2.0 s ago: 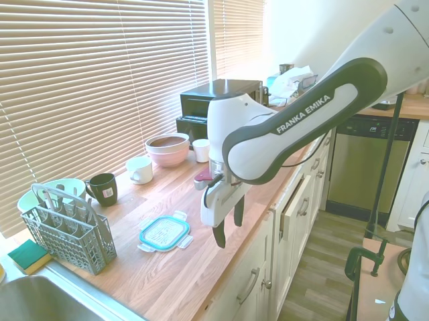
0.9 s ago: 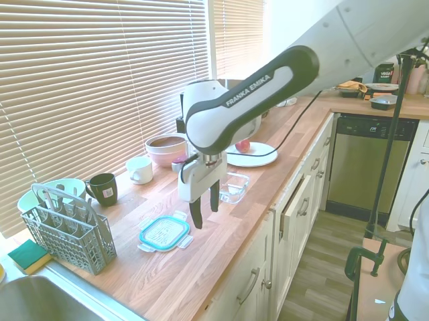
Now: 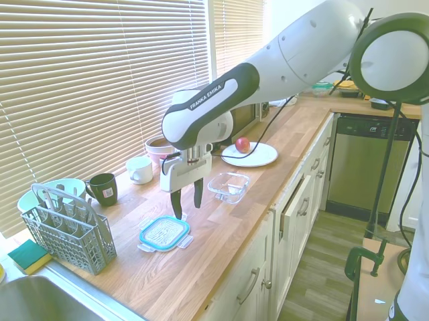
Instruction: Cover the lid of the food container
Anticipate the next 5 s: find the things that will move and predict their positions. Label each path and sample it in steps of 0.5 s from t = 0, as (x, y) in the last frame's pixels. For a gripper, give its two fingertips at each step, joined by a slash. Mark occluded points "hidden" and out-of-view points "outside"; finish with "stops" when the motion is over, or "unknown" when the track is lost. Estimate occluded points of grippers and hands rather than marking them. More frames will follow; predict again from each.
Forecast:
clear lid with blue rim: (165, 233) (165, 233) (165, 233) (165, 233) (165, 233) (165, 233) (164, 234) (162, 235) (159, 238) stops
gripper: (197, 206)/(181, 216) (194, 212)/(178, 219) (190, 215)/(174, 220) (186, 216)/(169, 221) (187, 217)/(171, 220) (187, 218)/(171, 221) (186, 219)/(170, 222) (185, 220)/(169, 223) (184, 223)/(172, 225) (181, 225)/(177, 226) (180, 224)/(180, 224)

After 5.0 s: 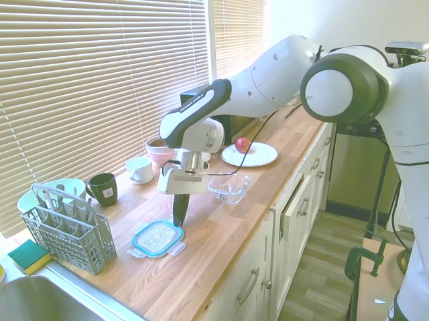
clear lid with blue rim: (158, 239) (160, 231) (172, 214) (180, 202) (183, 199) (187, 193) (191, 188) (202, 170) (212, 159) (221, 150) (229, 145)
gripper: (180, 224)/(180, 224) (181, 210)/(181, 210) (186, 193)/(186, 193) (187, 180)/(187, 180) (189, 176)/(189, 176) (195, 169)/(195, 169) (196, 166)/(196, 166) (207, 149)/(207, 149) (217, 138)/(217, 138) (224, 131)/(224, 131) (231, 125)/(231, 125)

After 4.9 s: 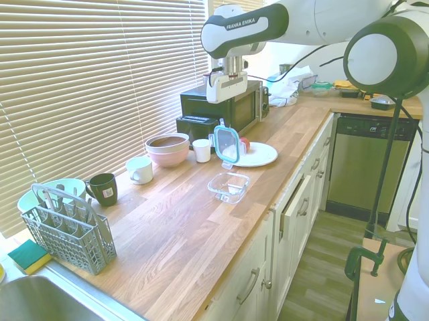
clear lid with blue rim: (227, 144) (235, 145) (243, 146) (245, 147) (243, 149) (240, 151) (238, 153) (235, 155) (232, 160) (228, 165) (227, 174)
gripper: (228, 125)/(228, 125) (236, 125)/(236, 125) (245, 125)/(245, 125) (246, 130)/(246, 130) (243, 131)/(243, 131) (239, 131)/(239, 131) (238, 132)/(238, 132) (234, 135)/(234, 135) (227, 143)/(227, 143) (221, 155)/(221, 155) (219, 174)/(219, 174)

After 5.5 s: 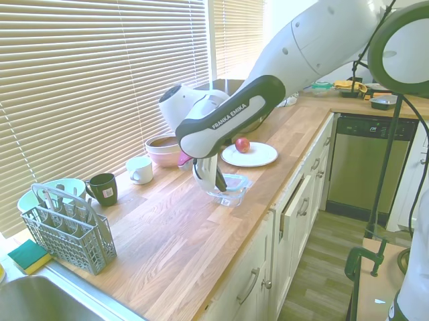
clear glass food container: (228, 190) (227, 190) (225, 188) (225, 187) (223, 186) (221, 185) (222, 184) stops
gripper: (223, 187)/(223, 187) (222, 190)/(222, 190) (219, 187)/(219, 187) (221, 185)/(221, 185) (214, 187)/(214, 187) (214, 186)/(214, 186) (215, 185)/(215, 185) (217, 184)/(217, 184) (217, 183)/(217, 183) (219, 181)/(218, 181) (220, 174)/(219, 182)

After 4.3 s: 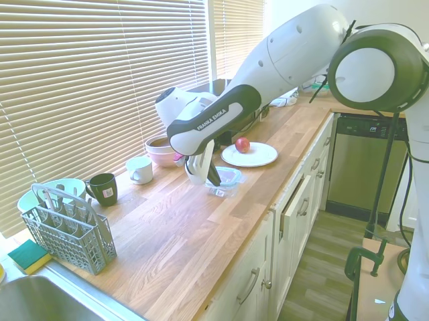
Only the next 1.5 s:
gripper: (217, 182)/(217, 182) (220, 176)/(219, 182) (220, 171)/(218, 184) (213, 173)/(207, 189)

